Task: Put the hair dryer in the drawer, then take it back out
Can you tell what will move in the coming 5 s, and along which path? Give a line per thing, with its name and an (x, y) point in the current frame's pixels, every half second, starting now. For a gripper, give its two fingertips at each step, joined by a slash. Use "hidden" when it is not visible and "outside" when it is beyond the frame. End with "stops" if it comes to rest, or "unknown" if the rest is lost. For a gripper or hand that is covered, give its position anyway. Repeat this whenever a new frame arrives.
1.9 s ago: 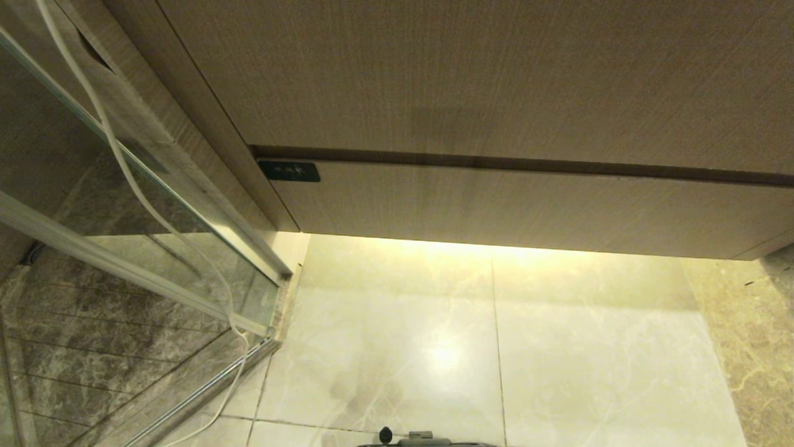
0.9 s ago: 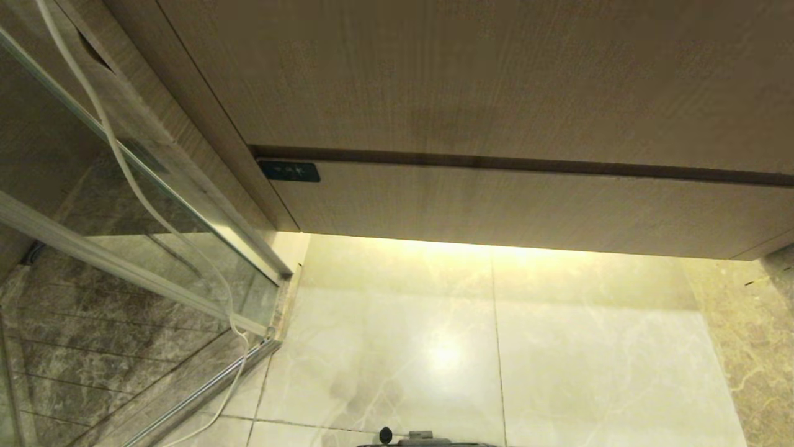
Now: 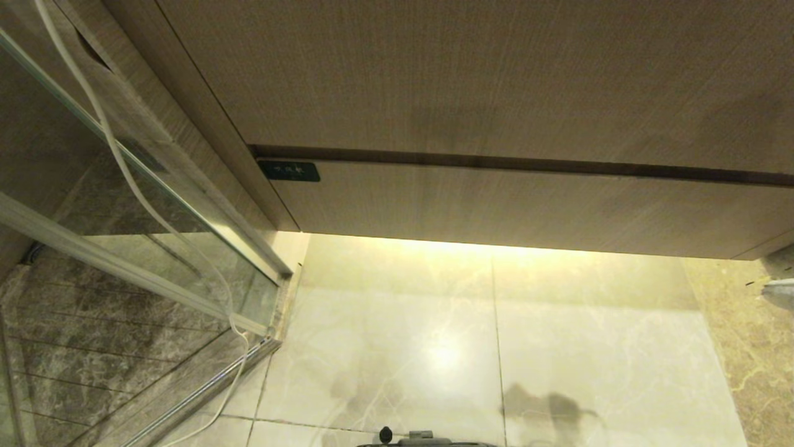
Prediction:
robot's right gripper: (758, 300)/(759, 299) (669, 315)/(678, 279) (633, 287)/(647, 232) (627, 268)/(641, 200) (607, 273)/(615, 205) (598, 255)/(606, 192) (600, 251)/(609, 188) (624, 250)/(632, 186) (626, 247)/(636, 184) (616, 243)/(627, 182) (613, 254)/(622, 195)

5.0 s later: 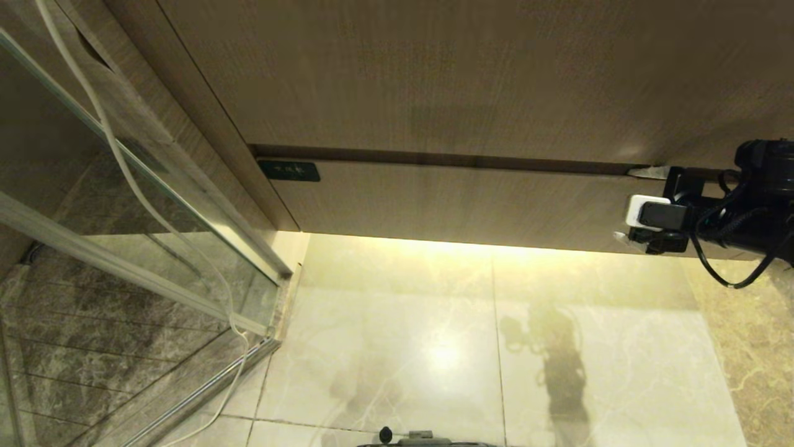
wooden drawer: (521, 207) (521, 224) (521, 248) (521, 239) (521, 249) (520, 264) (519, 280) (518, 294) (517, 308) (516, 315) (515, 316)
robot's right gripper: (613, 254)/(622, 195) (630, 294)/(631, 234) (641, 303)/(642, 242) (666, 324)/(667, 258) (693, 337)/(697, 264) (739, 347)/(752, 264) outside outside outside outside outside

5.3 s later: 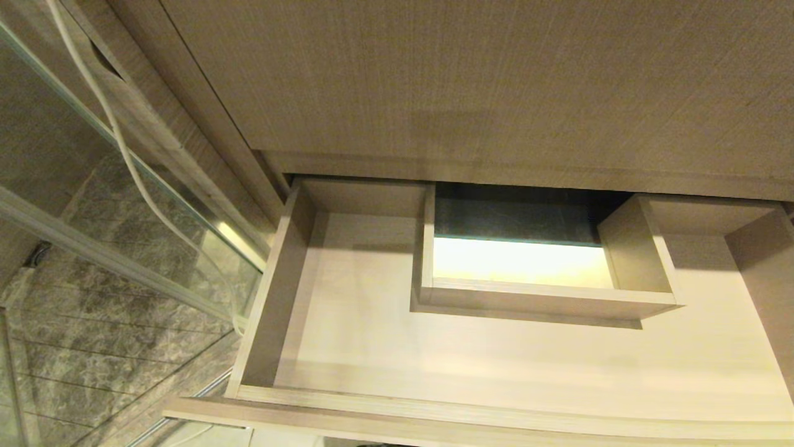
wooden drawer: (514, 317) (517, 321) (503, 322) (470, 318) (443, 320) (438, 327) (434, 338) (434, 341) (432, 343) (432, 346) (435, 362)
white hair dryer: hidden hidden hidden hidden hidden hidden (617, 16) (598, 56) (588, 71) (590, 74) (602, 92)

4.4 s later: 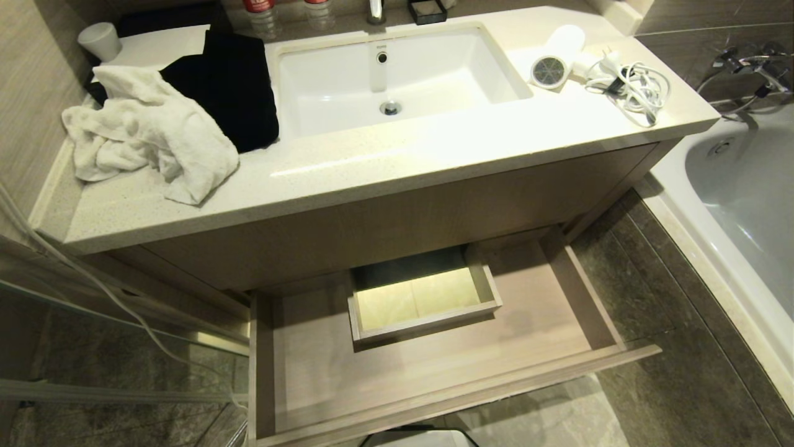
wooden drawer: (432, 343) (434, 359) (437, 375) (439, 391) (441, 410) (443, 429) (444, 437) stops
white hair dryer: (588, 71) (600, 88) (611, 106) (625, 127) (646, 160) (665, 191) (674, 205) stops
robot's right gripper: outside outside outside outside outside outside outside outside outside outside (760, 294)/outside

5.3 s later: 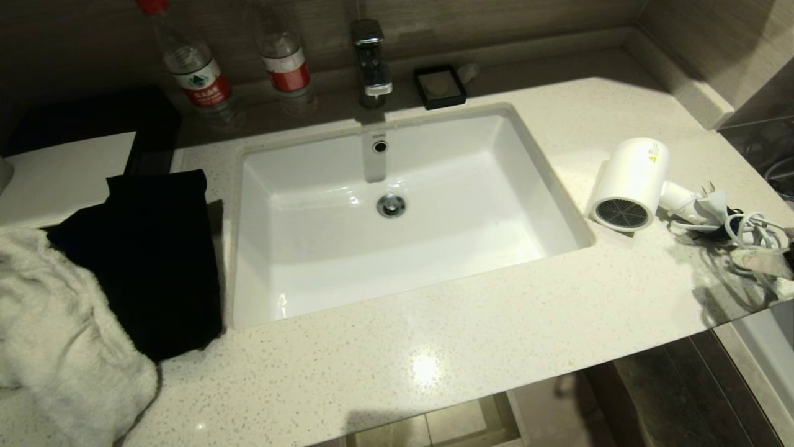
wooden drawer: (444, 437) (444, 437) (444, 437) (444, 437) (444, 437) (444, 436) (443, 429) (442, 422) (441, 412) (439, 393) (436, 370)
white hair dryer: (674, 205) (674, 205) (674, 205) (674, 205) (674, 205) (680, 207) (696, 219) (713, 230) (730, 245) (742, 264) (741, 265)
robot's right gripper: (728, 271)/(781, 247) (705, 263)/(751, 225) (710, 265)/(755, 225) (690, 259)/(730, 223) (680, 258)/(718, 224) (687, 251)/(707, 232) (710, 257)/(730, 238) (742, 279)/(767, 256) (756, 298)/(786, 278) (771, 324)/outside (772, 325)/outside

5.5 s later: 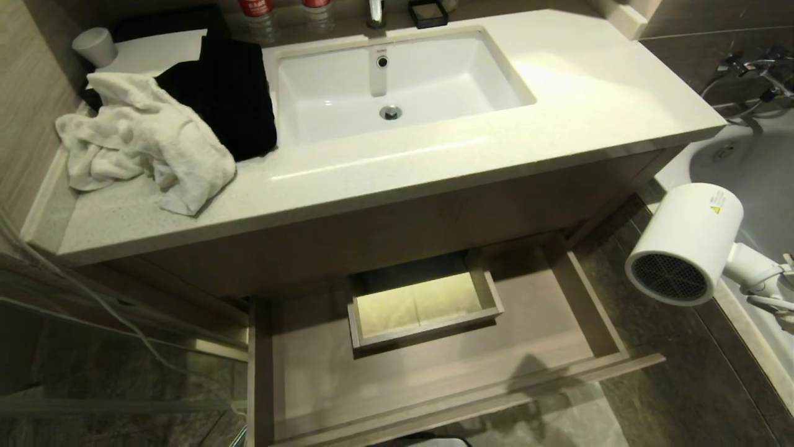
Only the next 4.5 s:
wooden drawer: (433, 349) (432, 330) (433, 321) (433, 316) (431, 307) stops
white hair dryer: (739, 267) (739, 269) (736, 273) (734, 278) (730, 281) (717, 282) (687, 266) (619, 259) (574, 256) (562, 261)
robot's right gripper: (770, 328)/outside (771, 325)/outside (773, 330)/outside (771, 334)/outside (767, 336)/outside (756, 336)/(786, 316) (719, 304)/(742, 291) (635, 284)/(651, 278) (578, 278)/(592, 272) (574, 276)/(590, 267)

